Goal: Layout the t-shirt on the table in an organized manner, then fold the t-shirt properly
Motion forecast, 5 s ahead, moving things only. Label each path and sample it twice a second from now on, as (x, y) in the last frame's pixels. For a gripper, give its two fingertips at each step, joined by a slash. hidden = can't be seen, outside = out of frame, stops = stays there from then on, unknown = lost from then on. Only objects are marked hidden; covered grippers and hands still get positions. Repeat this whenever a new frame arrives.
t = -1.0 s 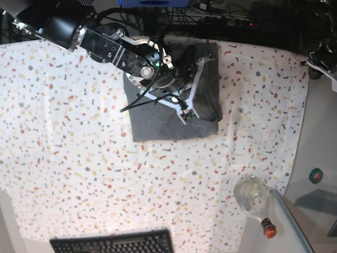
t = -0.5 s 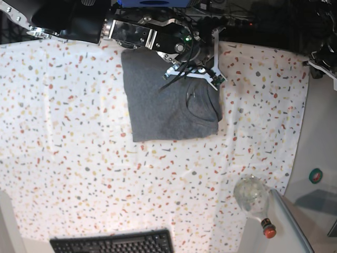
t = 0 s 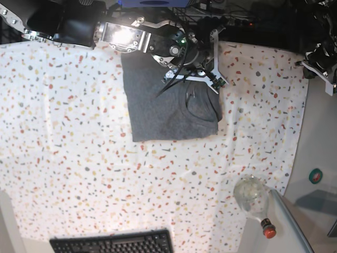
gray t-shirt: (172, 92) (172, 92) (174, 93) (176, 95) (177, 96) (156, 98) (135, 100) (132, 99) stops
robot's left gripper: (306, 76)/(306, 76) (270, 89)/(248, 91) (230, 88)/(209, 91) (215, 93)/(197, 97) (206, 113)/(204, 112) (145, 124)/(145, 121) (129, 133)/(130, 130) (123, 130)/(124, 127) (122, 151)/(123, 133) (171, 158)/(171, 158) (228, 83)/(228, 83)
robot's right gripper: (205, 65)/(205, 65) (143, 108)/(143, 108) (135, 97)/(135, 97) (129, 96)/(129, 96) (93, 118)/(93, 118) (31, 113)/(31, 113) (30, 103)/(30, 103) (27, 101)/(27, 101) (26, 102)/(26, 102) (22, 94)/(22, 94) outside

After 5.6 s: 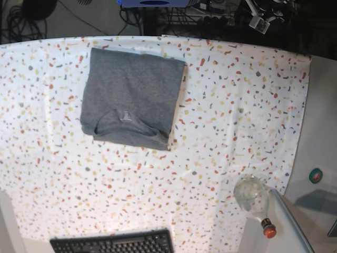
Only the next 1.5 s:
robot's left gripper: (235, 15)/(235, 15) outside outside outside

